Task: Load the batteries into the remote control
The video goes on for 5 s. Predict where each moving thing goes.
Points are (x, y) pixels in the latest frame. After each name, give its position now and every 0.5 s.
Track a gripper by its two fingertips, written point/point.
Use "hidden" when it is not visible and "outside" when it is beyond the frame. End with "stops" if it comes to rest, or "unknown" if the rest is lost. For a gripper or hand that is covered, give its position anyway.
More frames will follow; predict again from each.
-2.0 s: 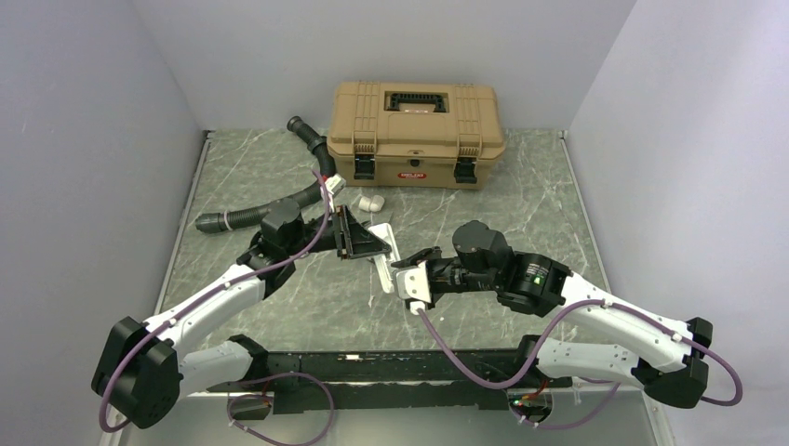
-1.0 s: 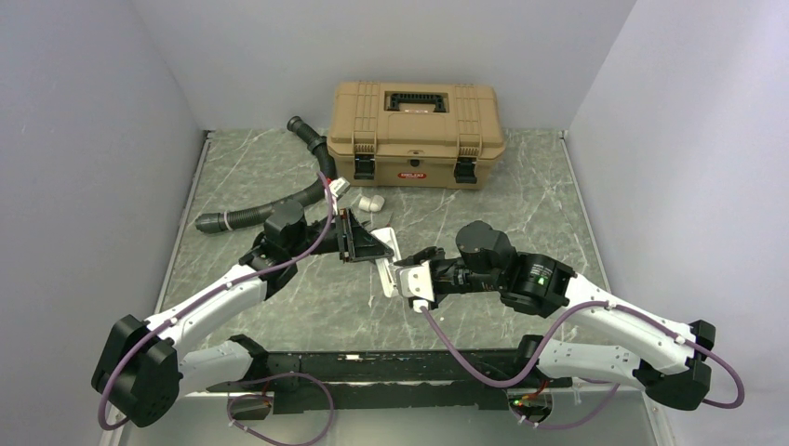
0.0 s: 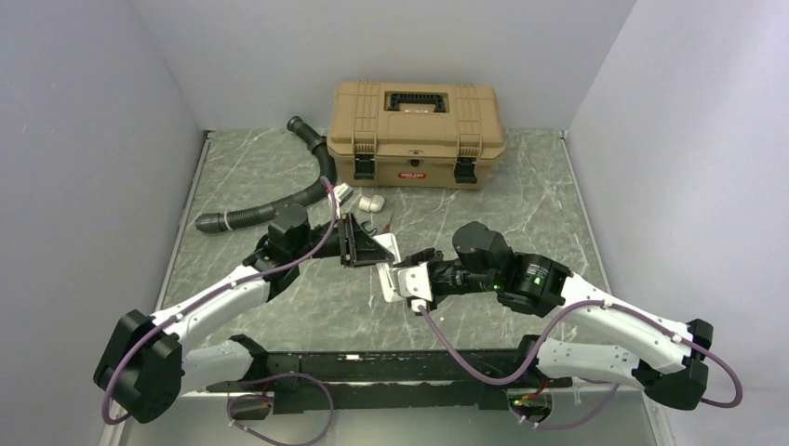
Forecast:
white battery cover with label: (392, 282) (392, 283) (392, 285) (392, 285) (393, 284) (394, 284) (396, 278) (394, 267) stops
robot's right gripper: (398, 290)/(394, 267) (398, 294)/(394, 269) (399, 295)/(394, 270) (399, 296)/(394, 271) (399, 297)/(394, 271) (399, 296)/(394, 270) (386, 266)/(393, 249) (391, 251)/(409, 242) (390, 267)/(407, 259) (389, 272)/(405, 264) (393, 273)/(402, 268)

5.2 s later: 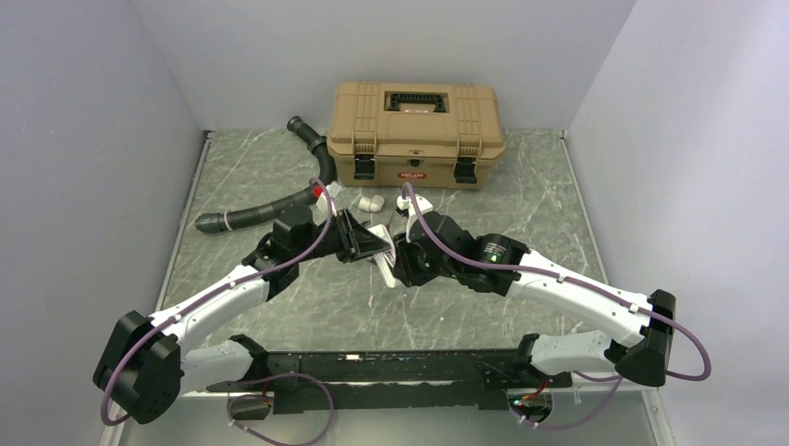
white remote control: (385, 256) (386, 258) (384, 260) (376, 260) (358, 259) (340, 258) (336, 260) (333, 262) stops
white battery cover with label: (391, 265) (396, 263) hidden hidden hidden hidden hidden hidden (445, 285) stops
robot's left gripper: (386, 247)/(389, 245) (385, 249)/(388, 247) (384, 250)/(387, 248) (376, 254)/(380, 251) (354, 249)/(358, 247) (334, 251)/(338, 248) (332, 252)/(336, 249) (328, 254)/(332, 251) stops
robot's right gripper: (394, 272)/(401, 269) (397, 271)/(398, 270) (399, 269)/(400, 269) (418, 254)/(419, 254) (442, 279)/(443, 279) (446, 285)/(447, 285) (440, 290)/(450, 286) (416, 271)/(433, 266) (389, 262)/(401, 256) (377, 271)/(385, 264) (379, 272)/(388, 263)

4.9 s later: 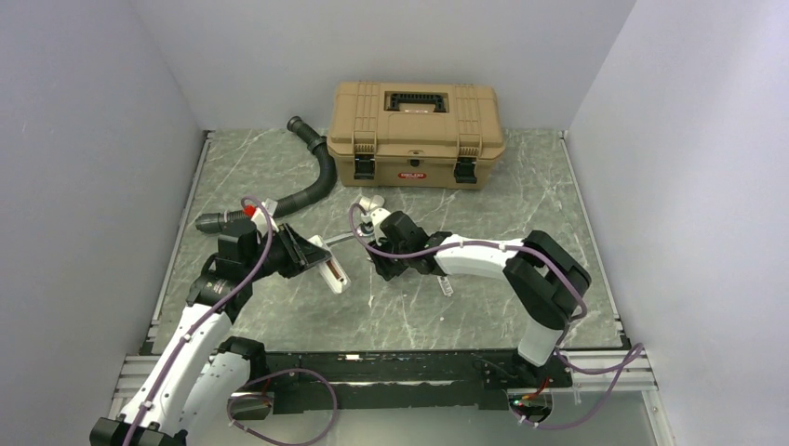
white remote control: (329, 264) (329, 264) (329, 264) (329, 264) (329, 263) (328, 262) (326, 260) (323, 261) (320, 262) (320, 259) (326, 245)
small dark battery: (375, 260) (375, 260) hidden hidden hidden hidden hidden hidden hidden (380, 261) (389, 284)
robot's left gripper: (323, 256)/(328, 253) (323, 256)/(328, 253) (323, 256)/(327, 253) (323, 256)/(327, 253) (323, 257)/(328, 253) (324, 254)/(328, 251) (321, 253)/(326, 250) (317, 252)/(322, 249) (314, 254)/(319, 250) (313, 253)/(318, 250) (318, 236)/(322, 234)
robot's right gripper: (378, 271)/(388, 263) (376, 271)/(387, 262) (374, 270)/(384, 261) (373, 270)/(382, 263) (372, 270)/(379, 265) (369, 267)/(375, 262) (371, 266)/(376, 262) (374, 265)/(376, 264) (384, 268)/(385, 267) (382, 259)/(382, 258) (397, 290)/(397, 289)

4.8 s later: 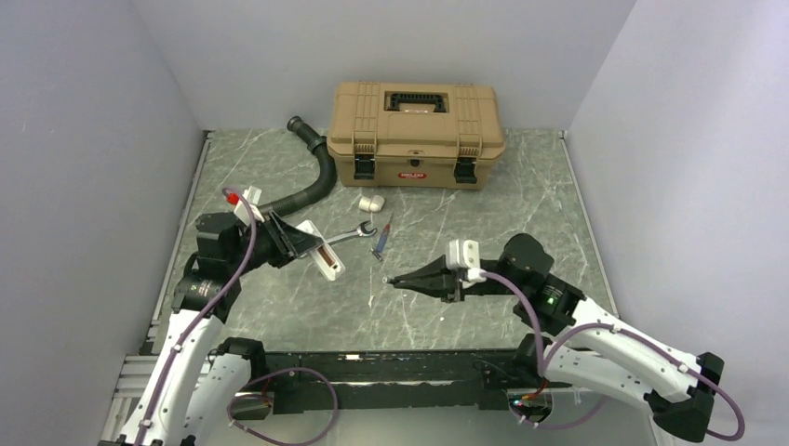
white remote control: (320, 249) (336, 237) (350, 236) (353, 241) (354, 243) (355, 245) (354, 249) (357, 233) stops
small dark battery: (387, 281) (394, 291) (402, 276) (398, 259) (396, 233) (399, 216) (405, 213) (393, 213) (383, 222) (374, 228) (368, 231)
robot's left gripper: (315, 242)/(320, 239) (334, 226)/(337, 225) (353, 222)/(354, 226) (354, 231)/(354, 238) (355, 230)/(356, 236) (358, 231)/(356, 236) (355, 236)/(352, 243) (356, 216)/(358, 217) (353, 223)/(357, 221) stops
robot's right gripper: (394, 281)/(394, 280) (401, 289)/(401, 288) (408, 275)/(408, 275) (406, 266)/(406, 265) (397, 232)/(397, 232) (404, 220)/(404, 220) (409, 217)/(409, 216) (403, 217)/(403, 216) (388, 225)/(388, 225) (373, 230)/(374, 230) (369, 232)/(370, 232)

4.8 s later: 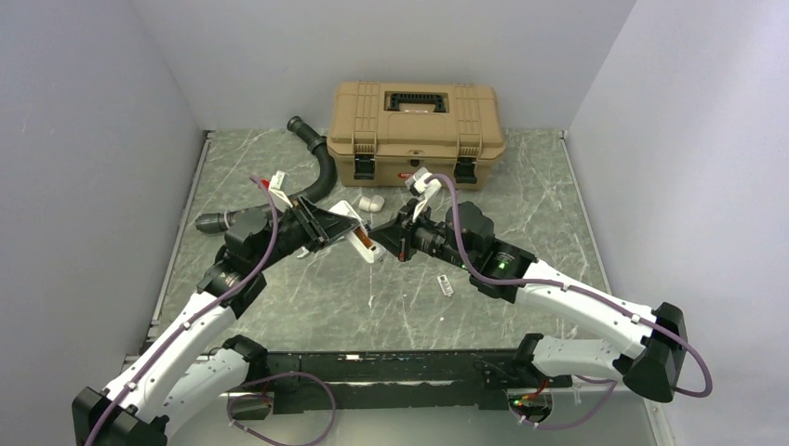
small dark battery: (369, 230) (367, 232) (366, 232) (365, 233) (363, 235) (362, 237) (364, 244) (366, 253) stops
robot's left gripper: (353, 222)/(356, 220) (353, 223)/(356, 220) (353, 223)/(356, 221) (353, 224)/(356, 221) (352, 225)/(355, 222) (352, 225)/(355, 222) (350, 230)/(353, 228) (355, 236)/(358, 236) (362, 237)/(363, 237) (366, 229)/(368, 230) (367, 228)/(368, 229)
robot's right gripper: (370, 231)/(371, 231) (367, 233)/(368, 233) (366, 233)/(367, 232) (365, 234)/(368, 232) (364, 236)/(367, 233) (364, 236)/(367, 233) (366, 235)/(376, 228) (385, 228)/(405, 214) (374, 248)/(385, 233) (366, 256)/(375, 242) (362, 250)/(365, 245)

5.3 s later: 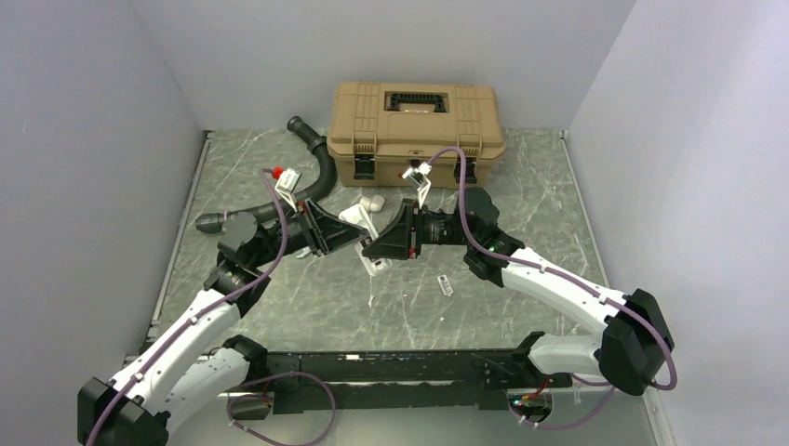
white remote control: (365, 240) (365, 241) (364, 241) (363, 242) (361, 244) (358, 246) (348, 243) stops
small dark battery: (370, 249) (370, 250) (369, 250) (368, 251) (366, 252) (361, 255) (353, 250) stops
robot's left gripper: (366, 227)/(368, 229) (364, 222)/(367, 224) (365, 221)/(367, 223) (366, 221)/(367, 223) (365, 224)/(367, 226) (359, 229)/(362, 229) (348, 225)/(353, 225) (345, 224)/(350, 224) stops
robot's right gripper: (363, 251)/(363, 248) (362, 252)/(362, 250) (360, 251)/(360, 249) (360, 252)/(360, 250) (363, 254)/(367, 243) (370, 234)/(376, 227) (355, 245)/(359, 241) (355, 247)/(361, 244) (352, 249)/(357, 247) stops

